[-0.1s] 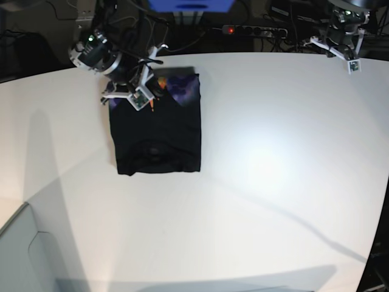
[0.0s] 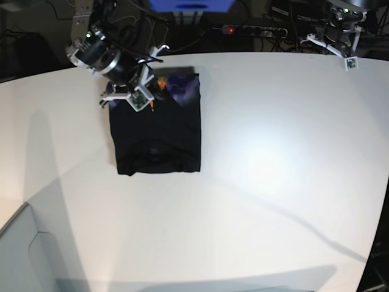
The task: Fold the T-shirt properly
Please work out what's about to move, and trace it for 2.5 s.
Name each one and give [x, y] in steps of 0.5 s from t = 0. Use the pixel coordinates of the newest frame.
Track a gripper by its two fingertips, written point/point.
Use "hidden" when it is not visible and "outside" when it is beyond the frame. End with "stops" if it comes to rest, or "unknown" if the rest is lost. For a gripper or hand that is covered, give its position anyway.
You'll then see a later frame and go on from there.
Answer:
robot's left gripper: [334, 50]/[334, 50] [325, 25]/[325, 25] [296, 15]/[296, 15] outside outside outside
robot's right gripper: [156, 105]/[155, 106] [126, 104]/[125, 104] [86, 51]/[86, 51] [97, 18]/[97, 18] [110, 12]/[110, 12] [103, 18]/[103, 18]

